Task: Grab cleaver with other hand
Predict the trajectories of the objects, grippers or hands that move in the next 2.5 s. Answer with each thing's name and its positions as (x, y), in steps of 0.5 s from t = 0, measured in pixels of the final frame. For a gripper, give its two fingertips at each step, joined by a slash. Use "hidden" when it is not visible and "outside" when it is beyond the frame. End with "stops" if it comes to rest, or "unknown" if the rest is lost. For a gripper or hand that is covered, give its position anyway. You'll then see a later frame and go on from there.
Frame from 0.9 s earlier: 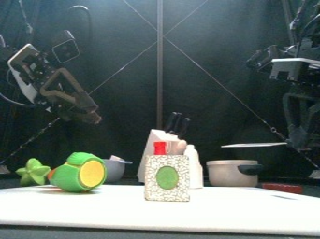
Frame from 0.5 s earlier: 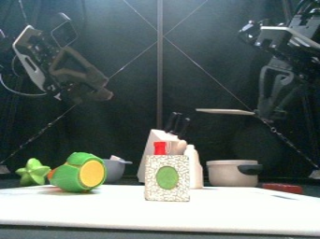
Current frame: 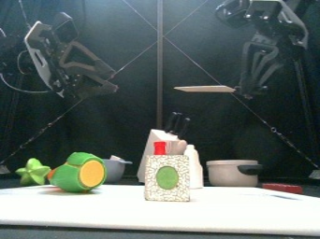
white cleaver with black handle: (218, 89) (192, 86) (173, 80) (166, 72) (161, 71) (161, 73)
robot's left gripper: (109, 82)/(102, 61) (111, 75)/(105, 54) (114, 73)/(107, 44) (121, 78)/(117, 48) (127, 80)/(125, 54) (127, 73)/(125, 61)
robot's right gripper: (241, 85)/(248, 89) (218, 84)/(220, 84) (196, 68)/(199, 67) (191, 66)/(194, 64) (190, 67)/(192, 65) (187, 68)/(190, 67)

